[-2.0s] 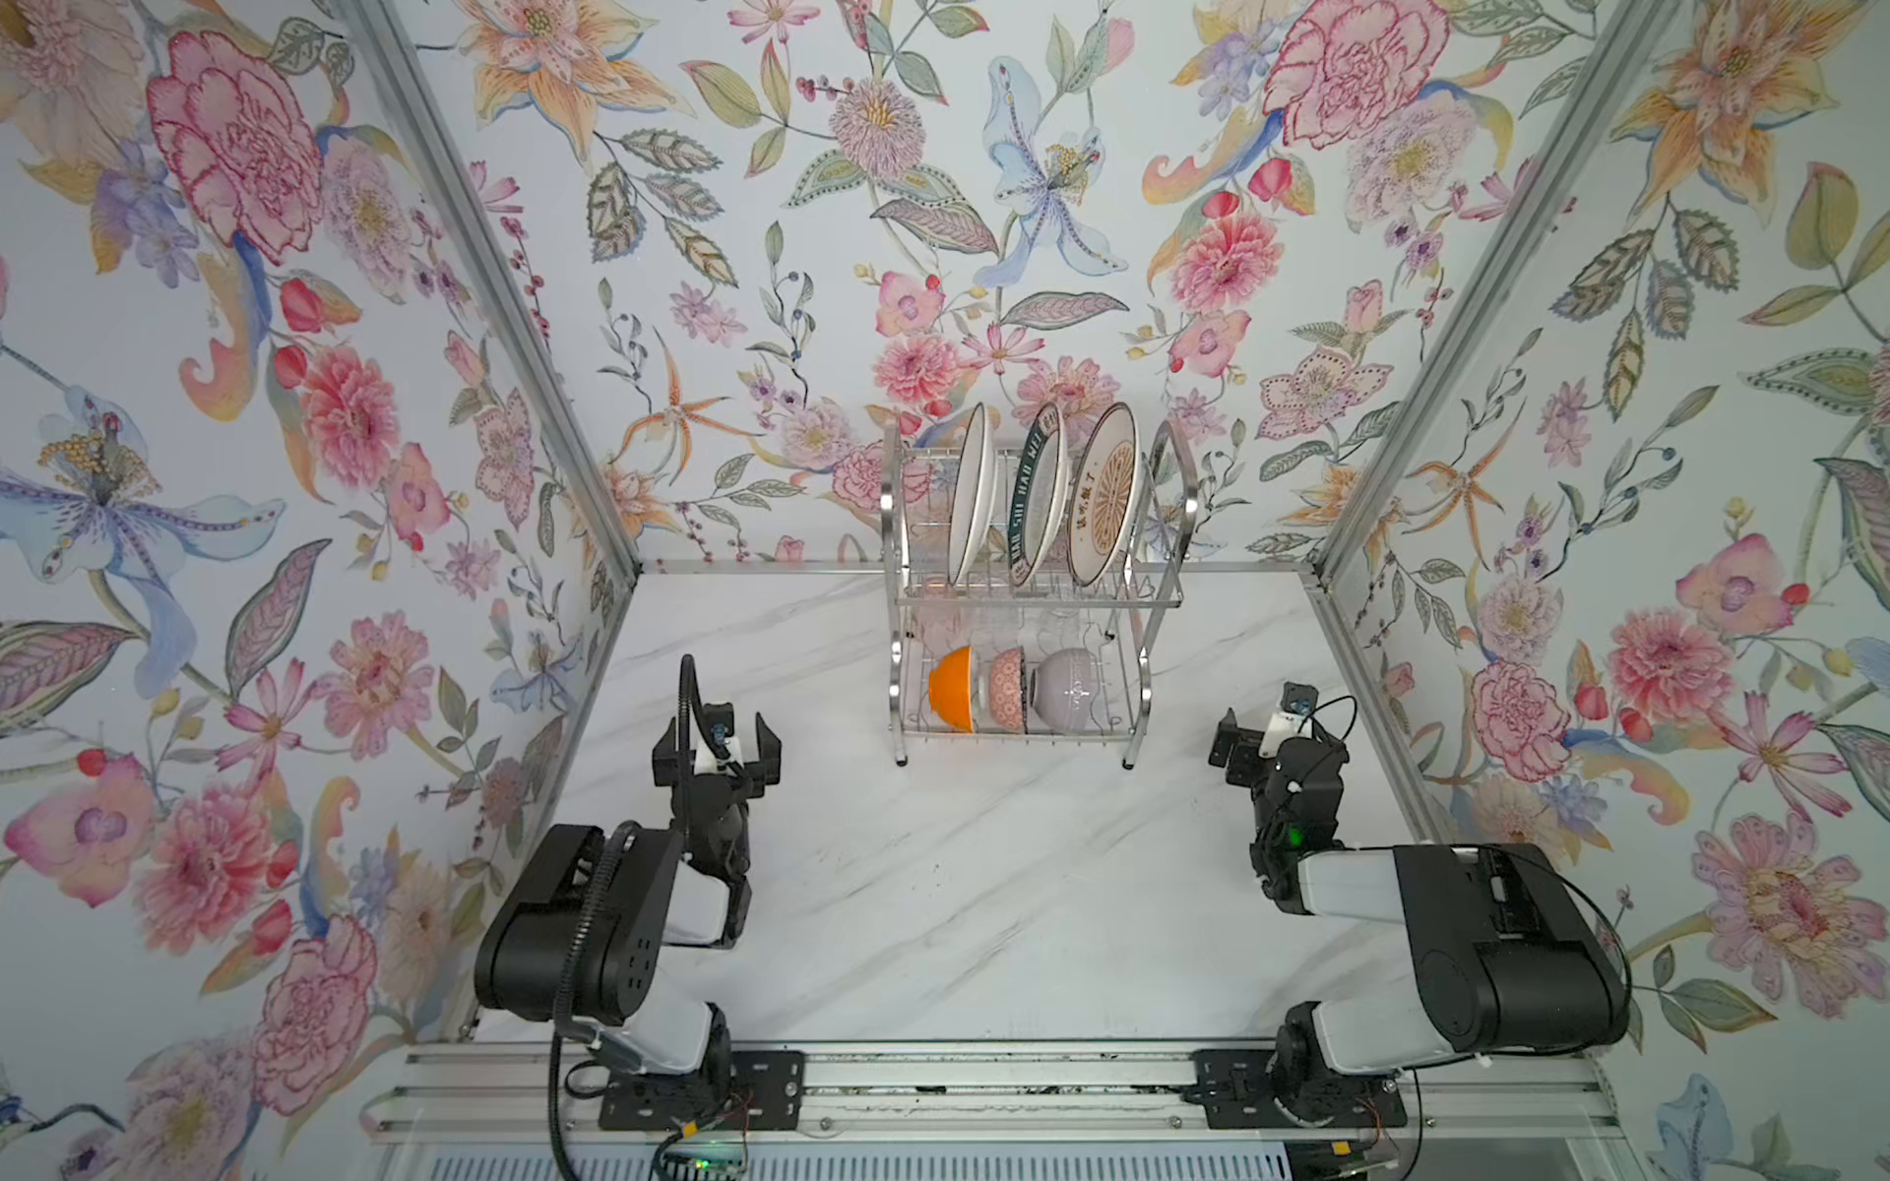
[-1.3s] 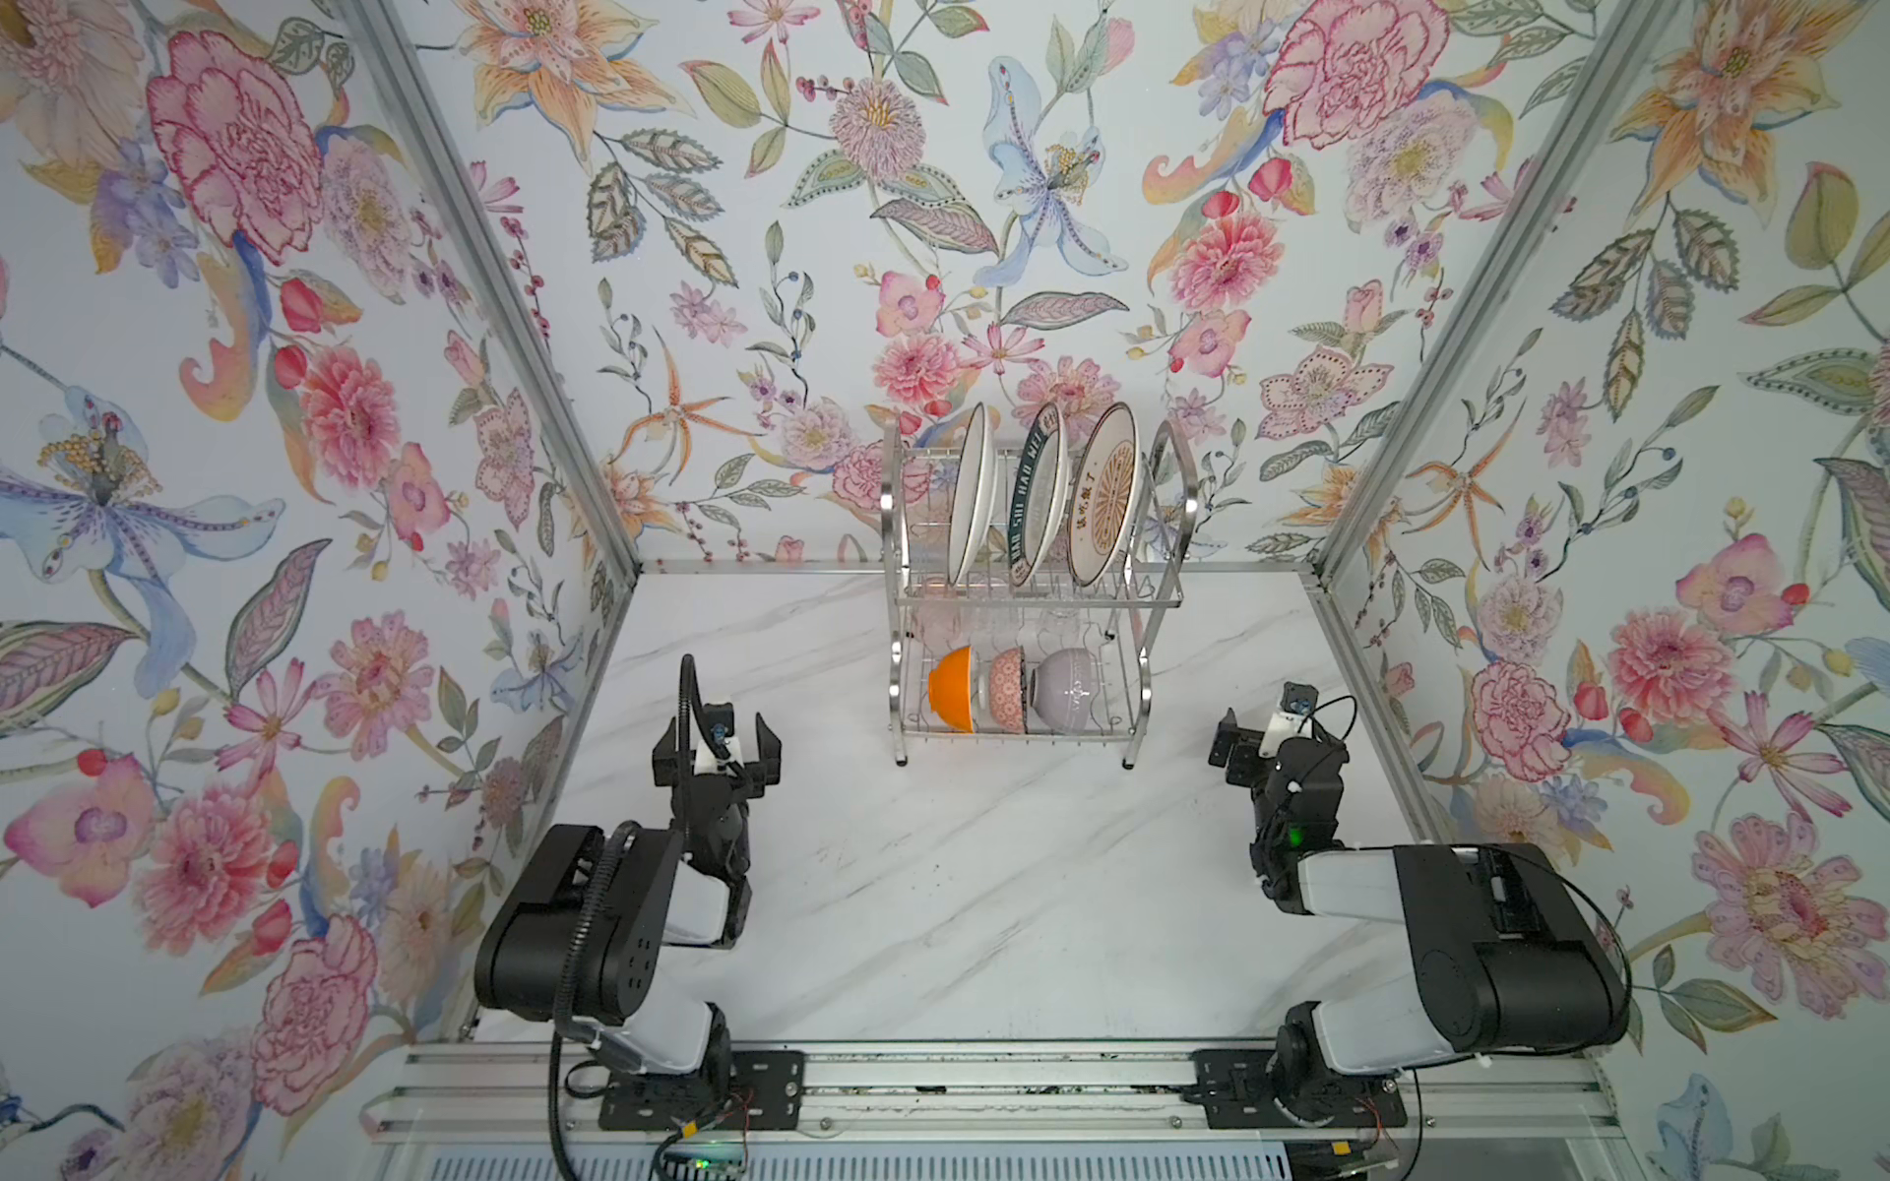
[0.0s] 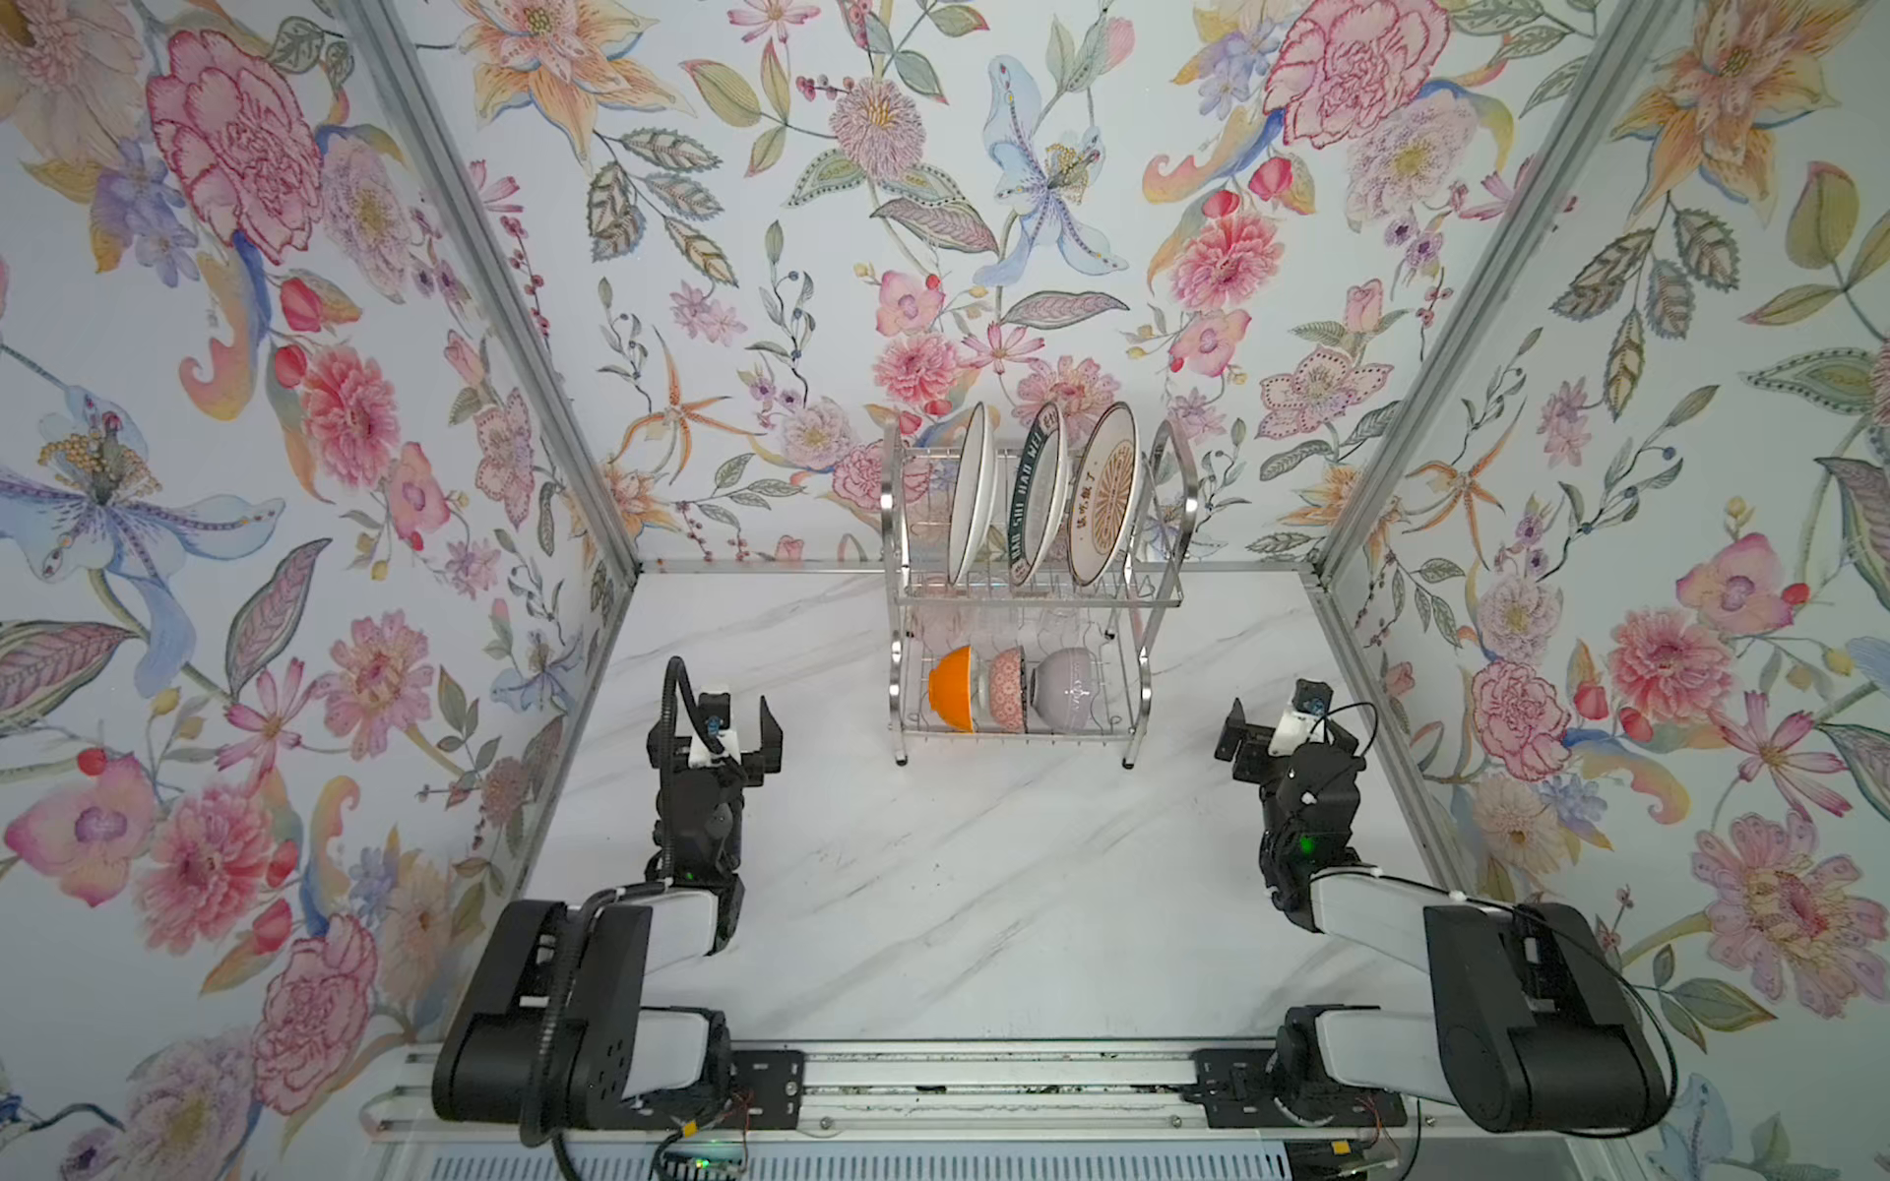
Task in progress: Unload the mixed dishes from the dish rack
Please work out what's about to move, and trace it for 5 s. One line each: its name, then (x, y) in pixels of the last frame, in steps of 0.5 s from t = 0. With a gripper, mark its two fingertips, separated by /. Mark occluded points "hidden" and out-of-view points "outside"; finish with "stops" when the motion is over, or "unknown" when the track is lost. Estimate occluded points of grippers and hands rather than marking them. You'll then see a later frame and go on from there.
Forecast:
robot's left gripper: (678, 702)/(760, 701) (728, 626)/(811, 656) (812, 661)/(879, 713) (866, 689)/(924, 747) (881, 689)/(939, 746) (889, 694)/(946, 751) (890, 696)/(947, 751) (882, 701)/(941, 756) (884, 704)/(942, 759) (890, 709)/(947, 764) (898, 713)/(954, 768)
robot's right gripper: (1238, 704)/(1318, 717) (1230, 697)/(1310, 701) (1145, 716)/(1198, 699) (1079, 728)/(1124, 708) (1062, 708)/(1105, 695) (1053, 701)/(1094, 691) (1040, 706)/(1075, 697) (1032, 700)/(1063, 692) stops

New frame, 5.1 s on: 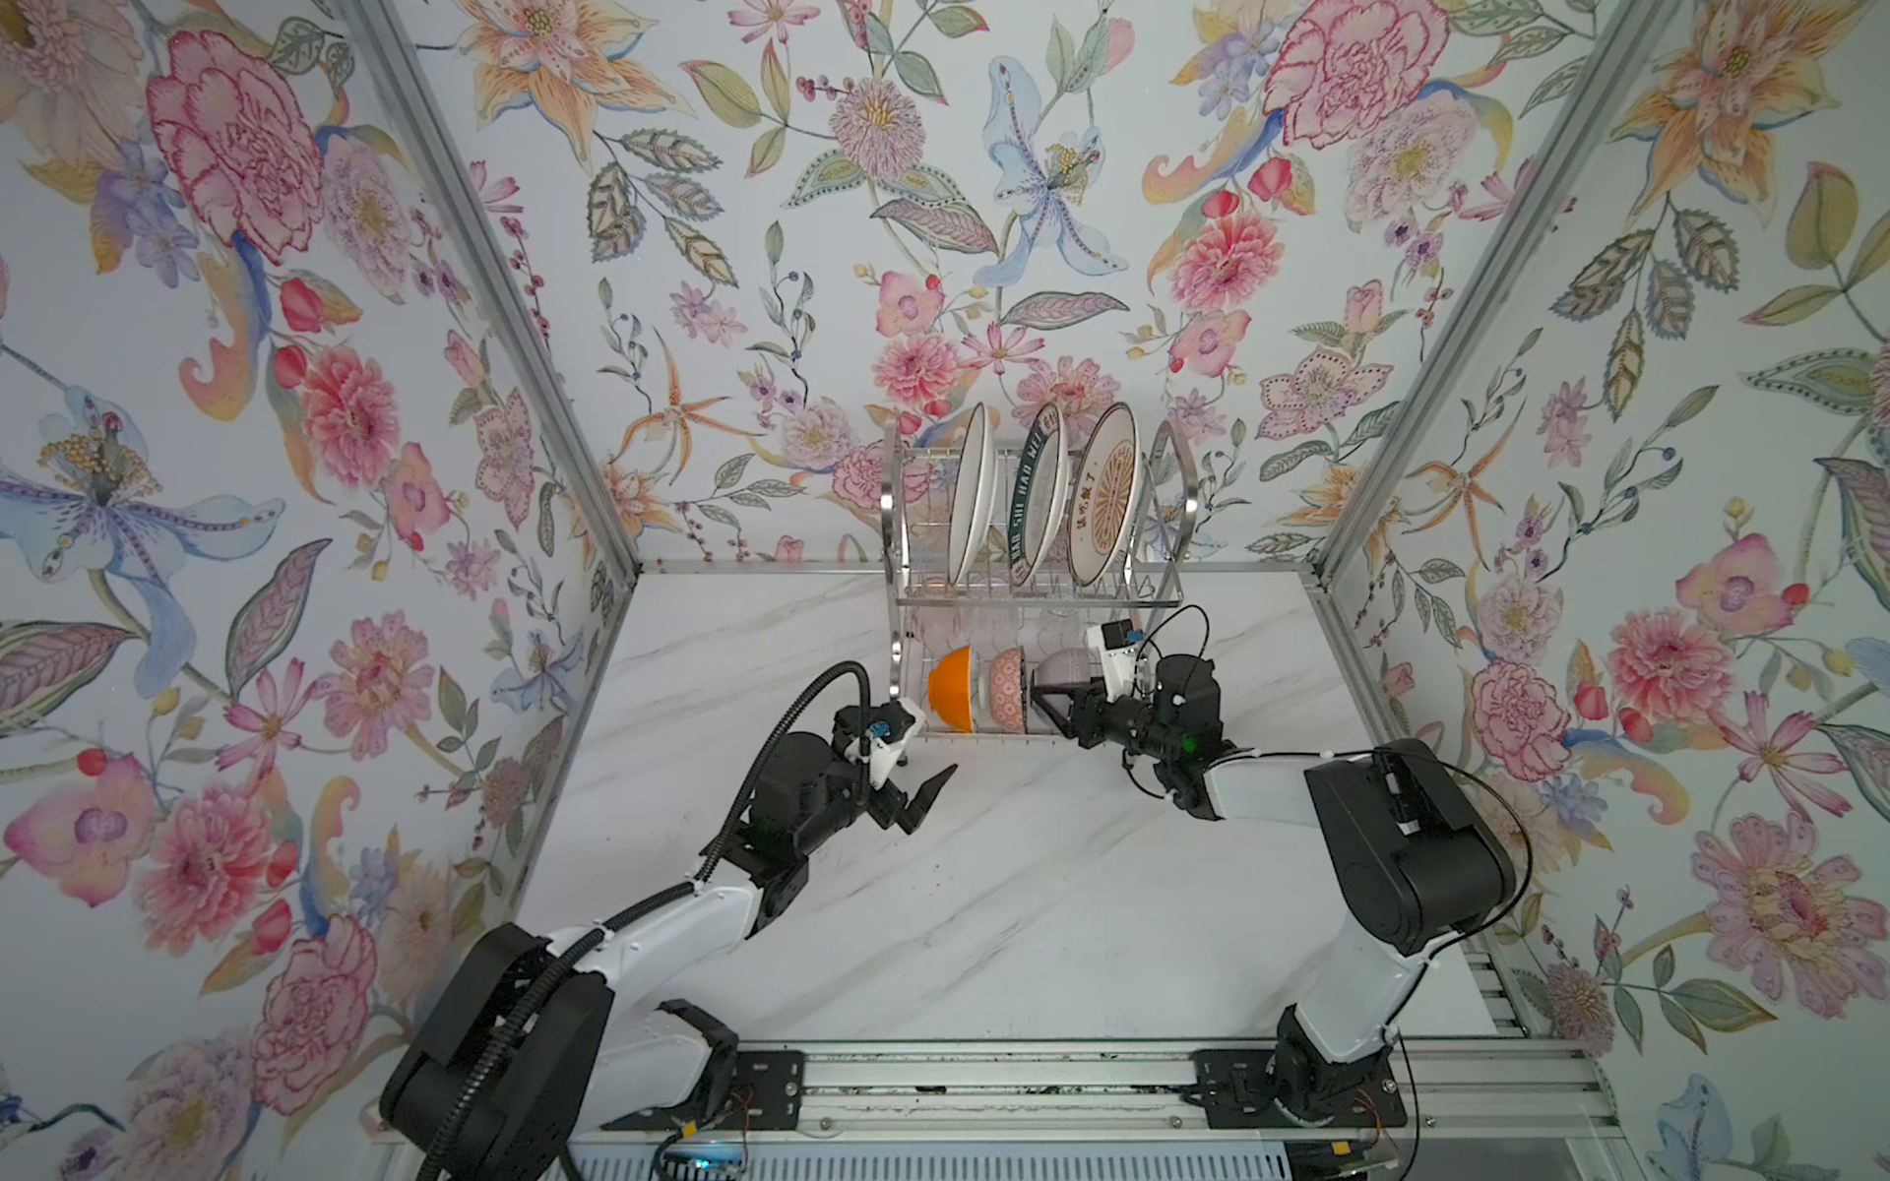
lilac bowl: (1063, 688) (1063, 688) (1063, 688) (1062, 688) (1060, 688) (1060, 690) (1062, 687) (1066, 680) (1070, 673) (1080, 652) (1088, 652)
robot's right gripper: (1033, 692)/(1050, 686) (1035, 693)/(1049, 687) (1035, 693)/(1047, 688) (1035, 691)/(1045, 688) (1034, 689)/(1042, 686) (1031, 694)/(1037, 691) (1036, 698)/(1040, 695) (1043, 697)/(1047, 693) (1044, 687)/(1048, 683) (1054, 658)/(1057, 653) (1061, 661)/(1064, 656)

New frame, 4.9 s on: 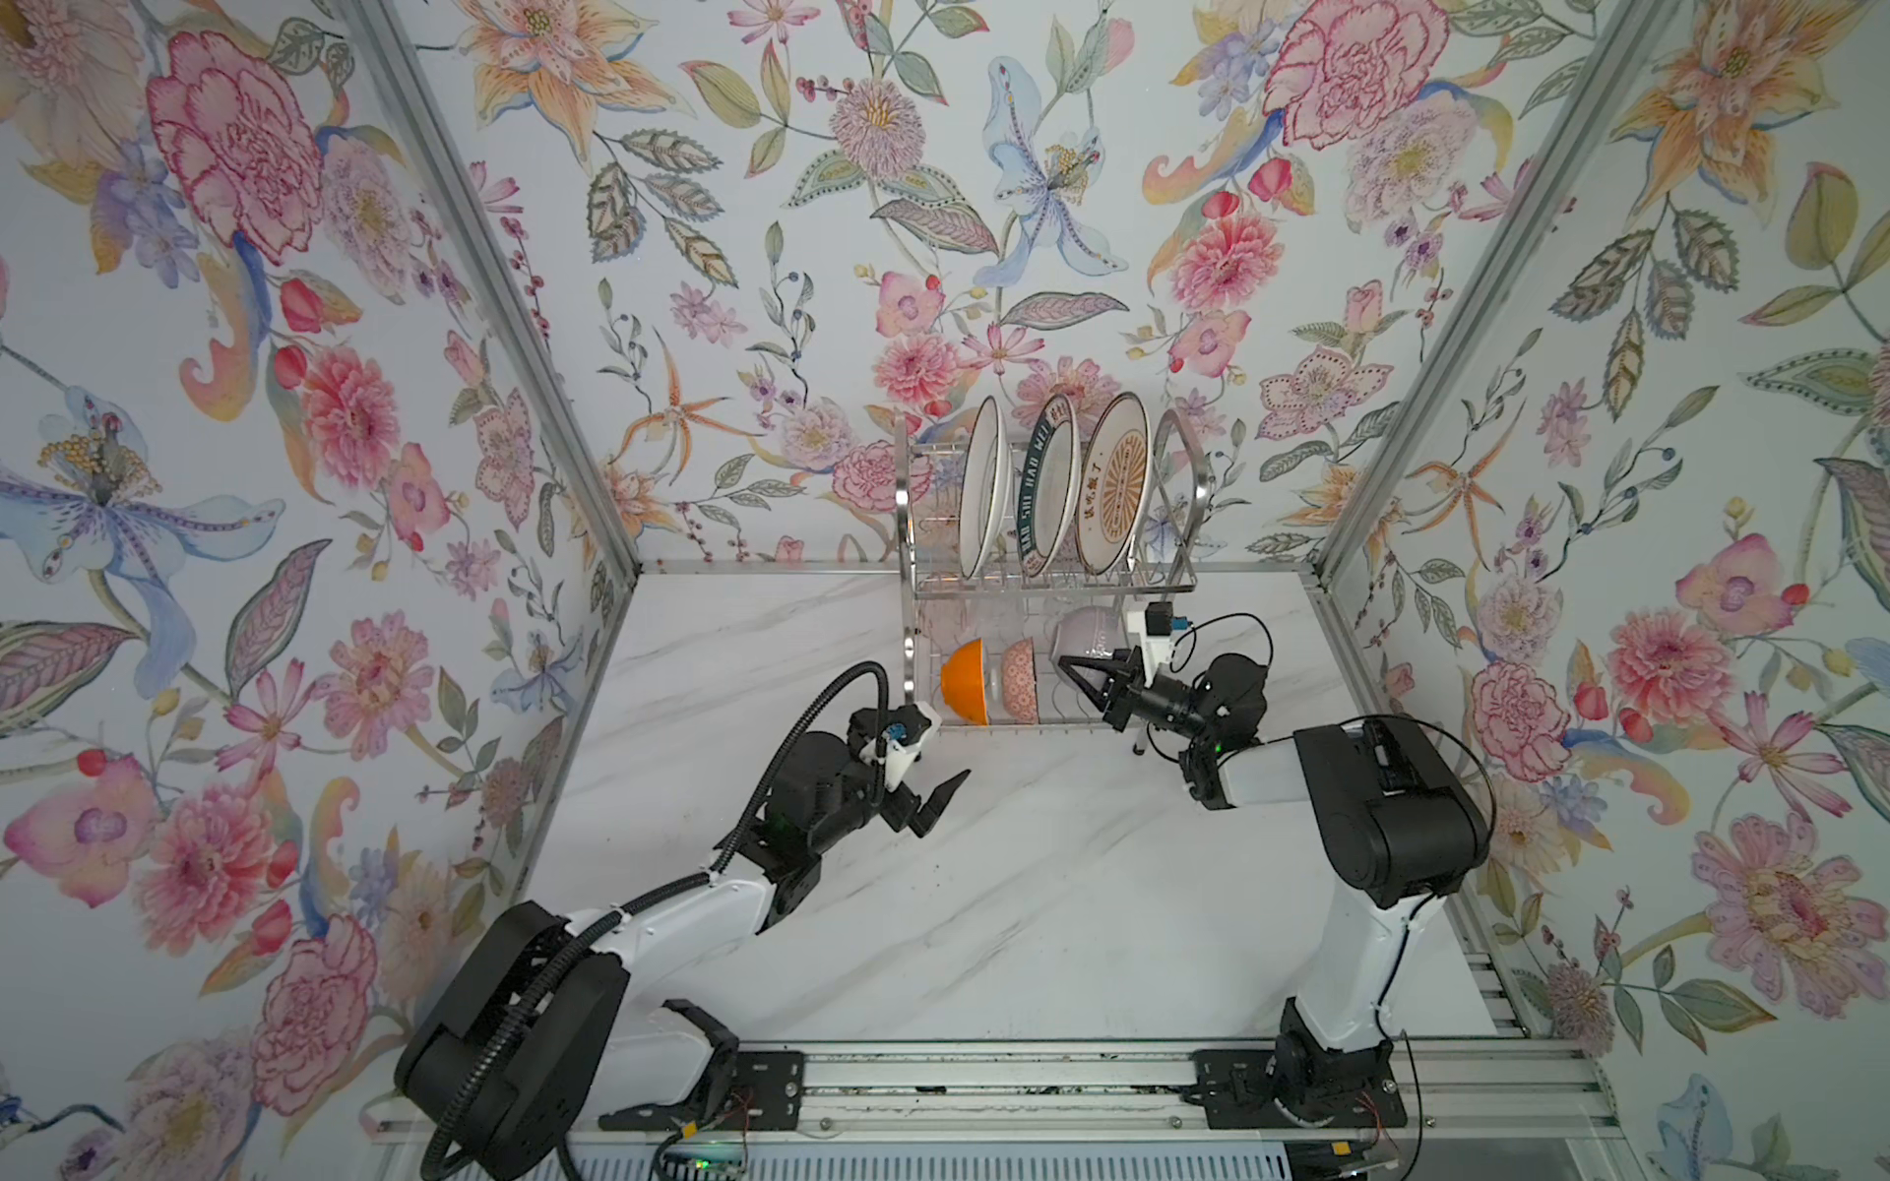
lilac bowl: (1087, 650) (1093, 667) (1081, 706) (986, 765) (937, 795) (920, 806) (902, 816) stops
robot's left gripper: (914, 715)/(968, 772) (905, 698)/(964, 758) (818, 669)/(893, 713) (736, 653)/(818, 670) (696, 659)/(777, 660) (696, 661)/(775, 661) (699, 666)/(778, 666) (701, 667)/(779, 666) (712, 662)/(789, 666) (723, 653)/(802, 671) (821, 661)/(889, 712)
robot's right gripper: (1060, 660)/(1064, 655) (1058, 686)/(1063, 680) (1043, 739)/(1049, 731) (963, 830)/(965, 818) (923, 860)/(921, 849) (904, 867)/(902, 856) (905, 869)/(902, 859) (900, 880)/(895, 855) (887, 865)/(883, 823) (913, 803)/(923, 759) (1009, 734)/(1036, 704)

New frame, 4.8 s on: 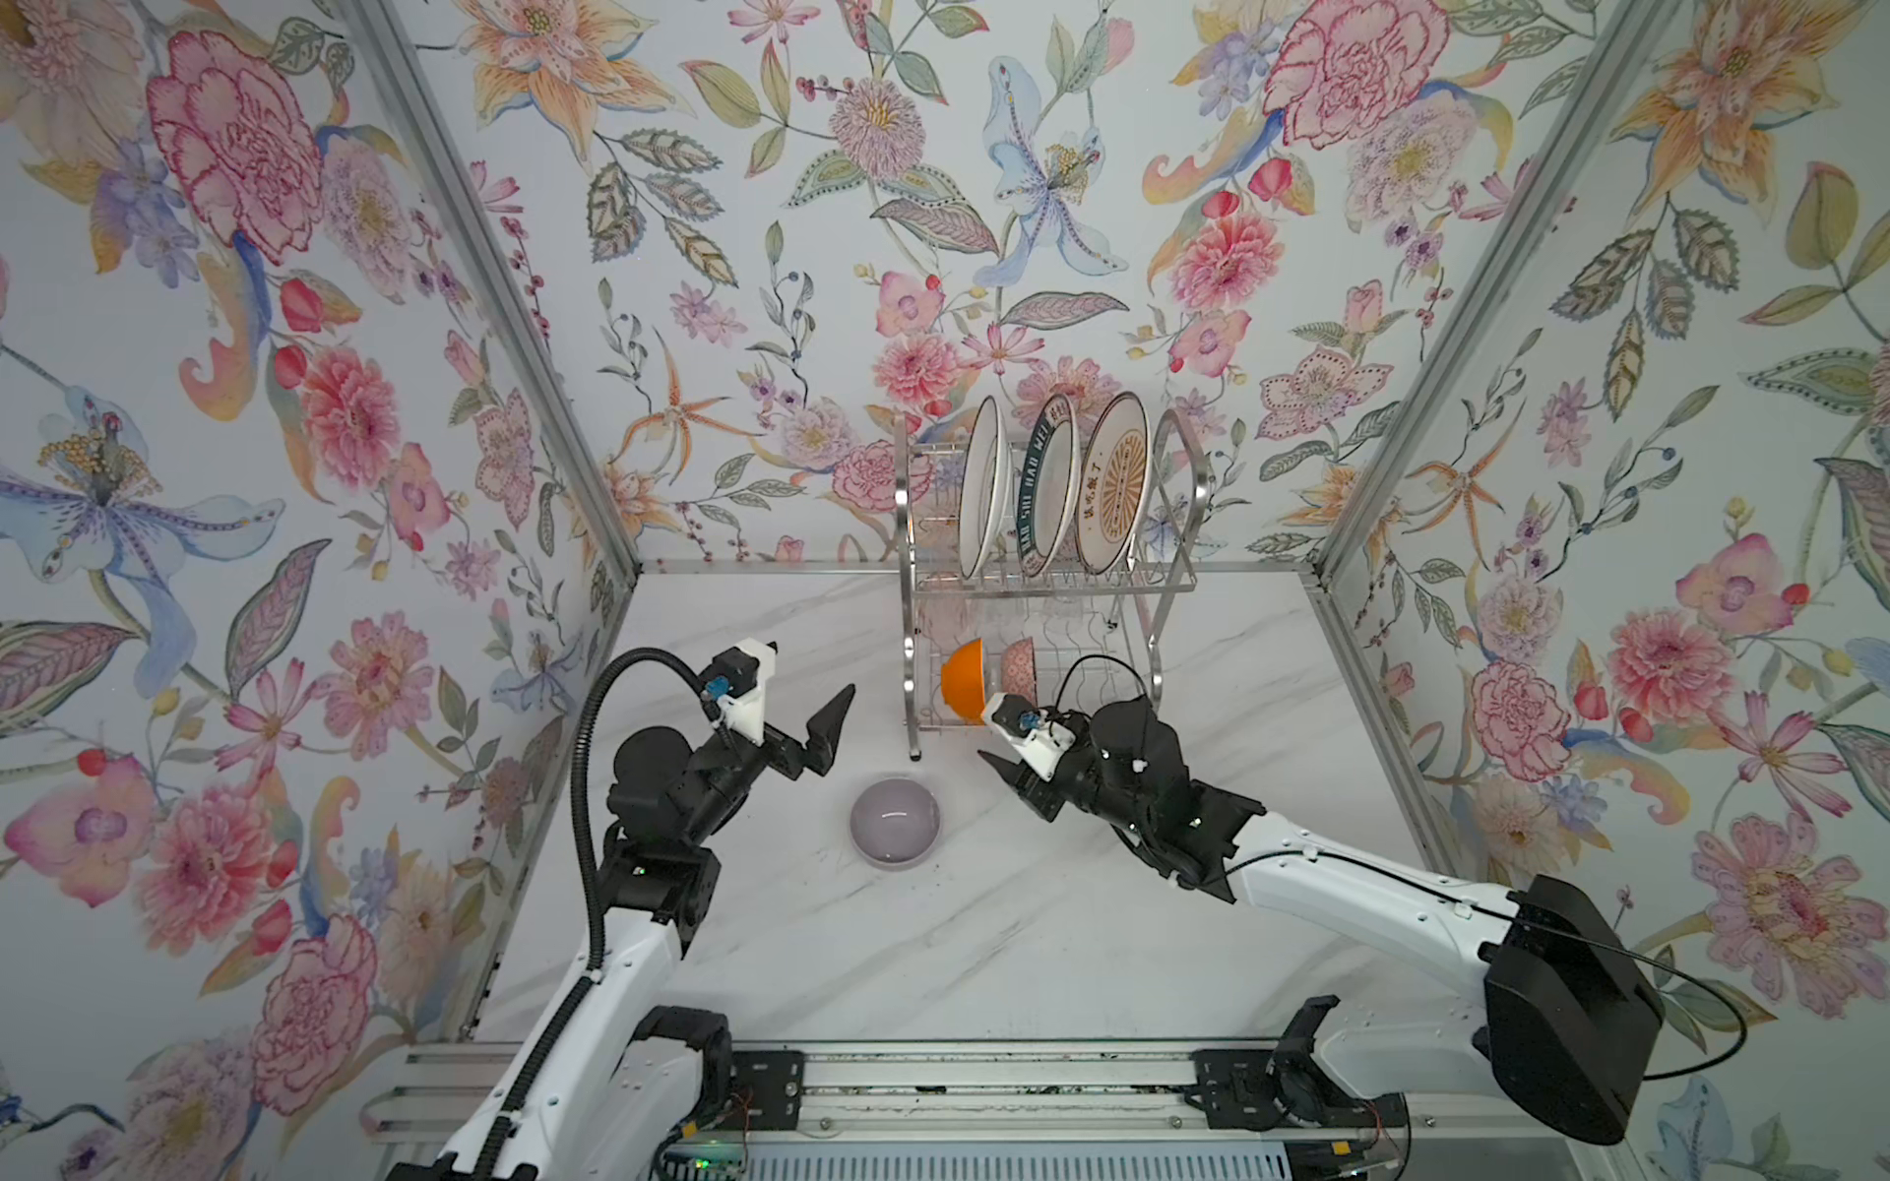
robot's left gripper: (778, 648)/(852, 687) (854, 690)/(913, 745) stops
robot's right gripper: (979, 753)/(1002, 718) (1040, 715)/(1068, 695) (1029, 708)/(1053, 693) (1010, 689)/(1031, 679) (999, 685)/(1018, 676) (993, 683)/(1008, 678) (996, 682)/(1006, 678) (1000, 682)/(1007, 680) (999, 678)/(1004, 677) (1008, 675)/(1010, 675) (1012, 668)/(1014, 668)

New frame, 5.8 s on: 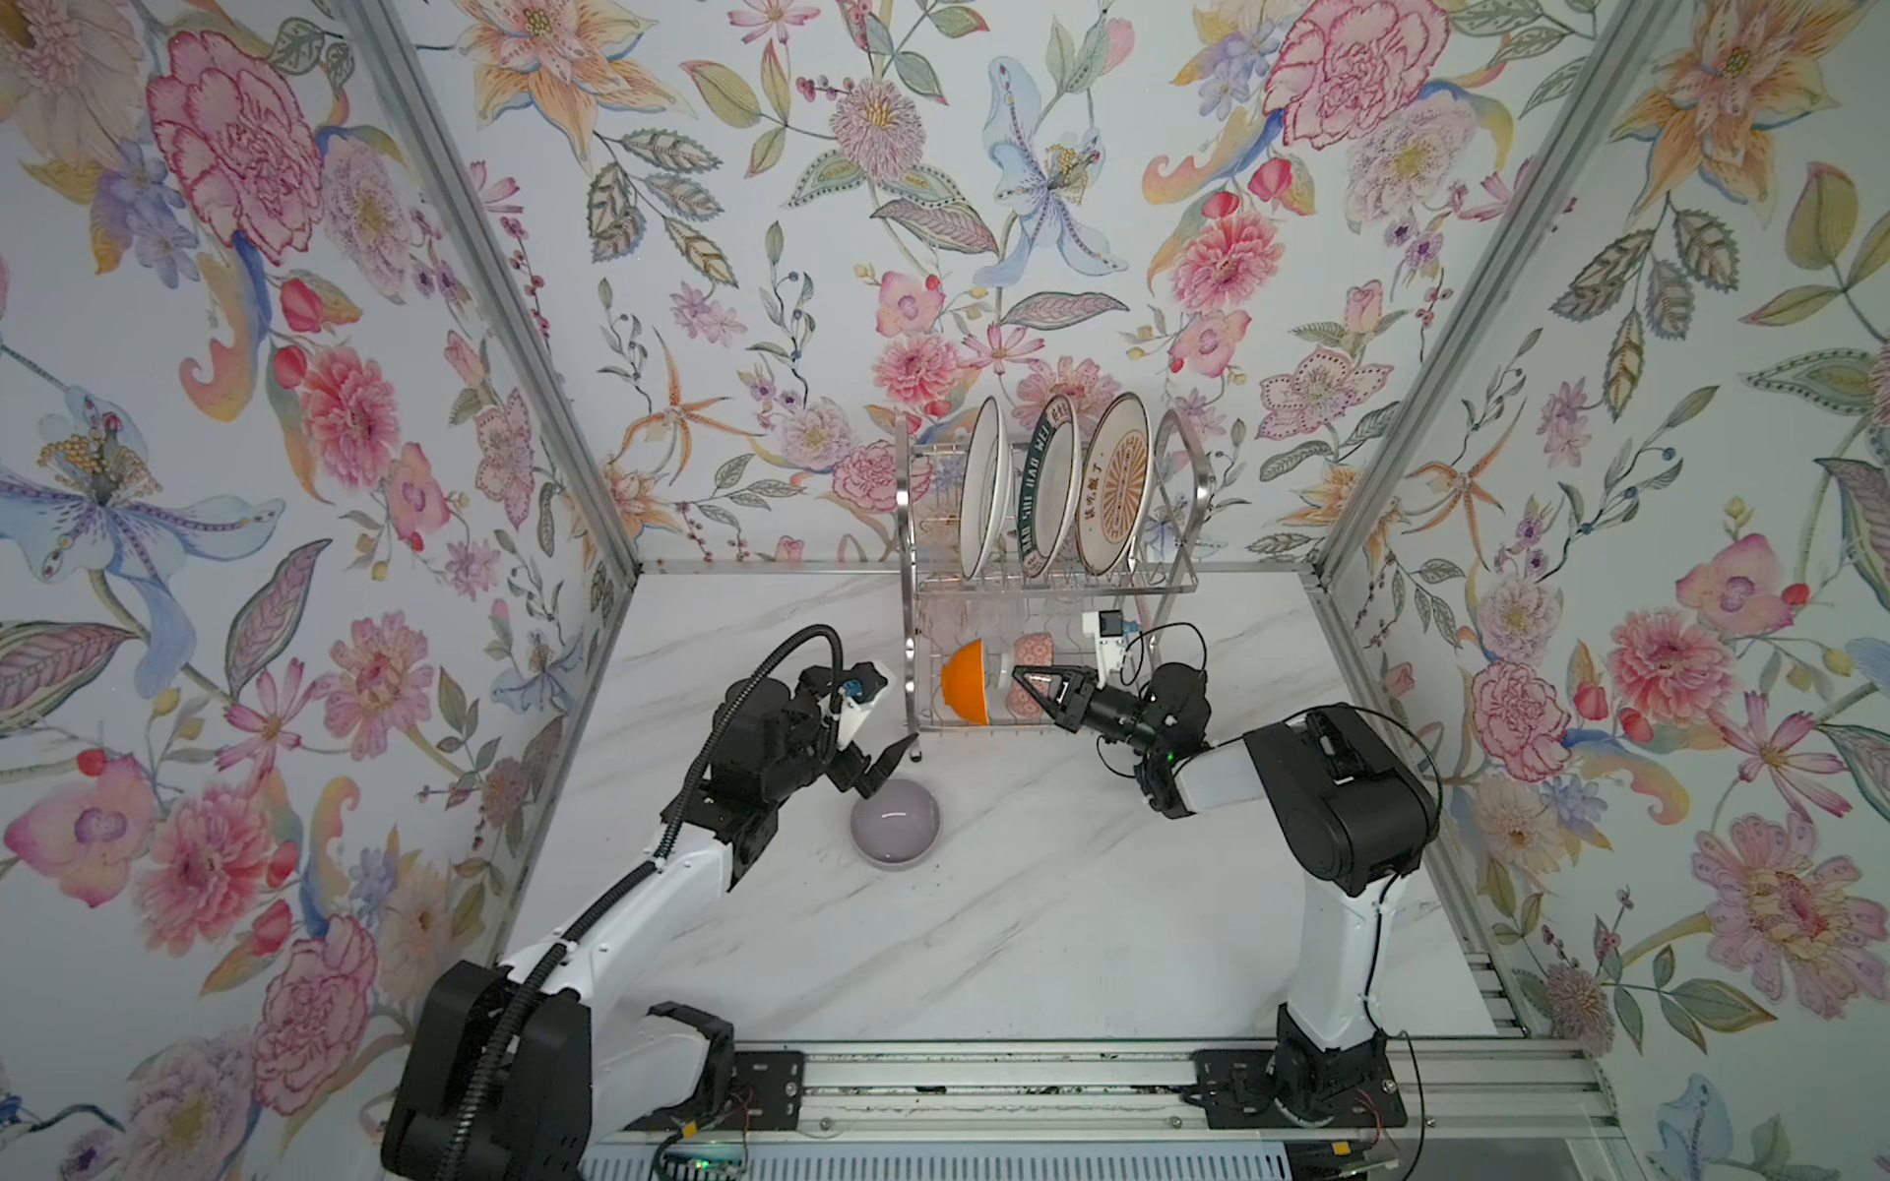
pink bowl with patterned interior: (1031, 673) (1041, 674) (1045, 689) (1016, 723) (966, 774) (921, 794) (898, 807) stops
robot's left gripper: (862, 677)/(916, 736) (861, 665)/(917, 722) (851, 641)/(914, 690) (778, 612)/(855, 635) (738, 628)/(817, 639) (728, 641)/(806, 649) (712, 641)/(791, 645) (709, 634)/(789, 640) (722, 633)/(800, 643) stops
robot's right gripper: (1015, 670)/(1016, 670) (1025, 672)/(1027, 670) (1037, 696)/(1039, 693) (999, 749)/(1003, 743) (942, 803)/(944, 795) (903, 844)/(904, 836) (881, 851)/(882, 843) stops

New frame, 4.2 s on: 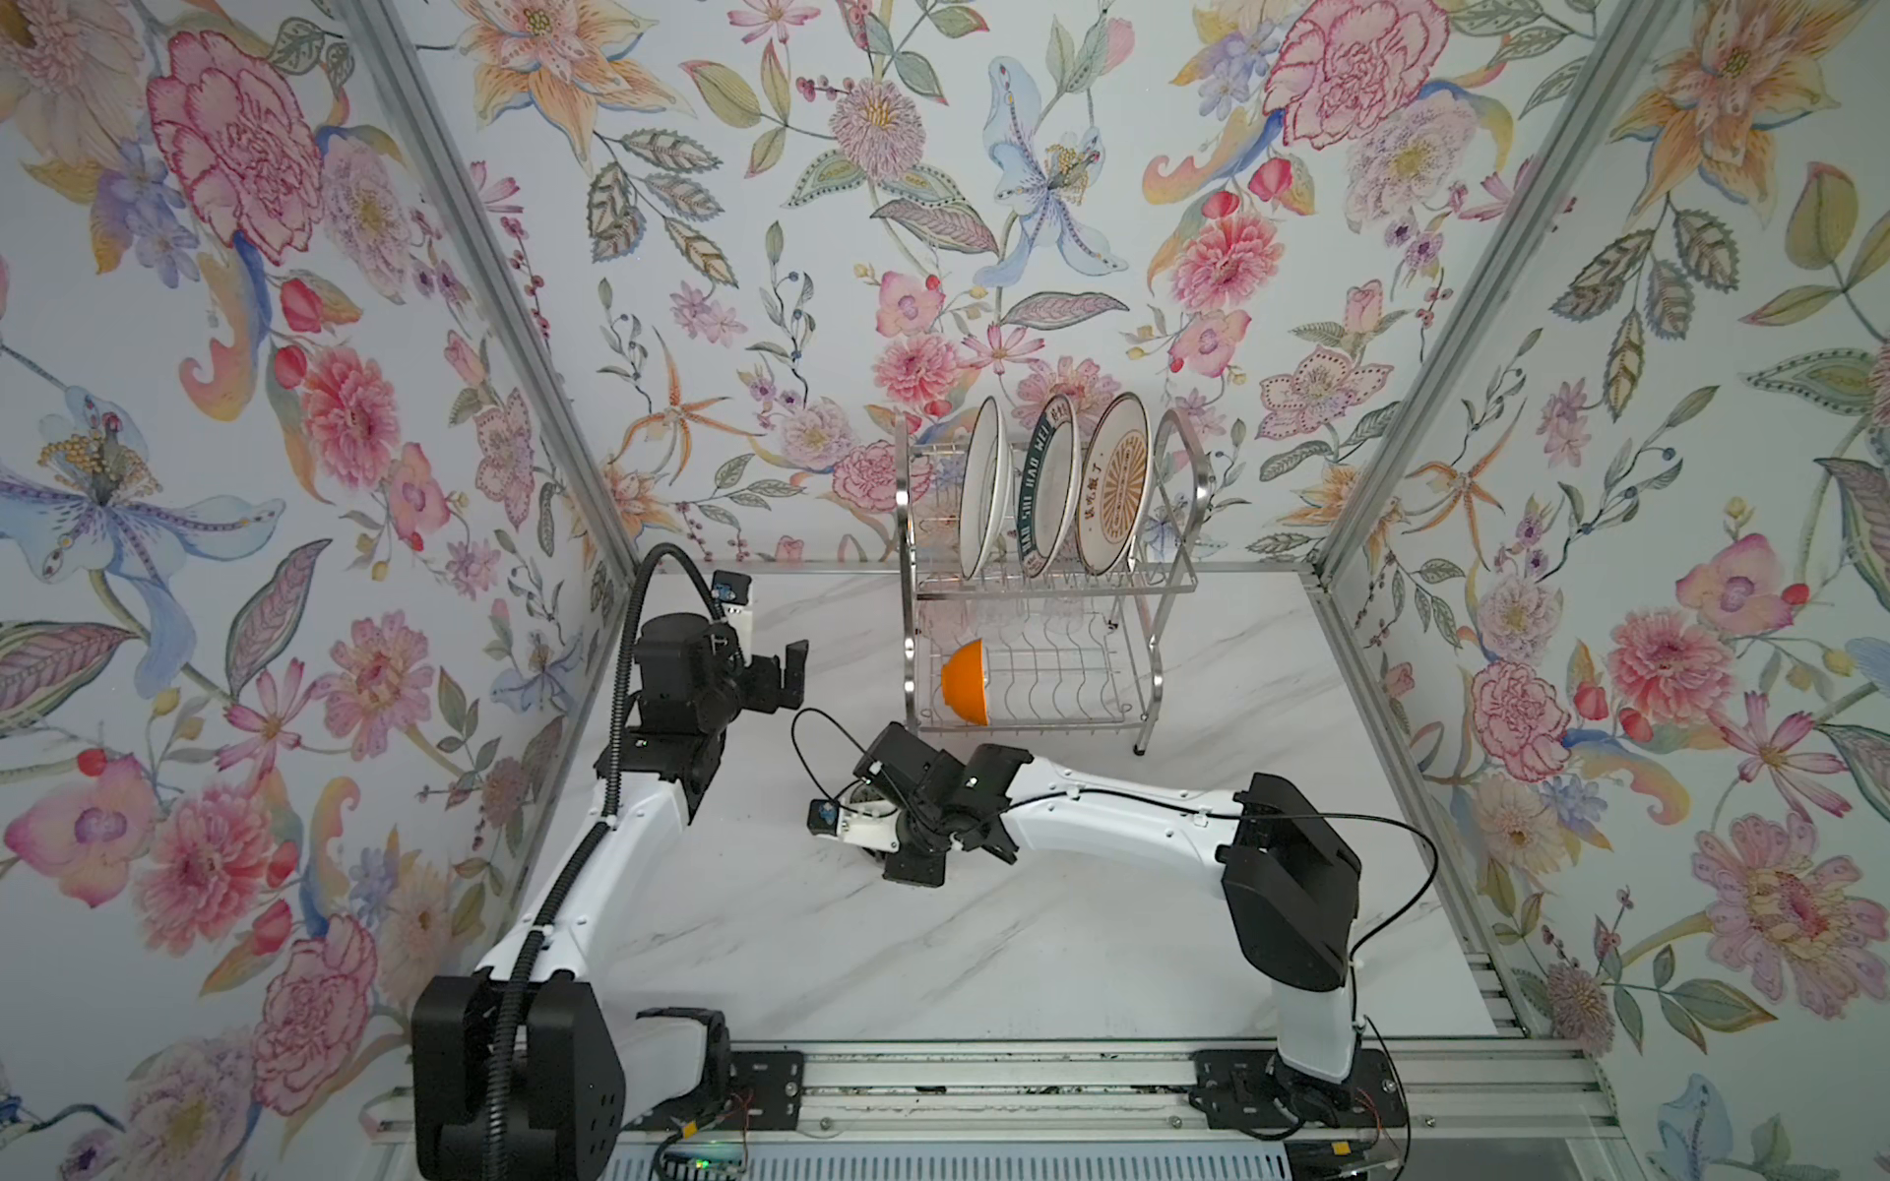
robot's left gripper: (726, 633)/(804, 644) (729, 632)/(806, 644) (735, 632)/(810, 645) (765, 613)/(835, 637) (805, 633)/(865, 678) (827, 678)/(883, 730) stops
robot's right gripper: (884, 859)/(885, 844) (879, 857)/(880, 841) (872, 841)/(877, 817) (932, 771)/(949, 744) (998, 710)/(1020, 695) (986, 709)/(1006, 697) (963, 693)/(981, 682) (952, 694)/(967, 686) (948, 693)/(960, 688) (952, 684)/(958, 681) (954, 679)/(957, 678)

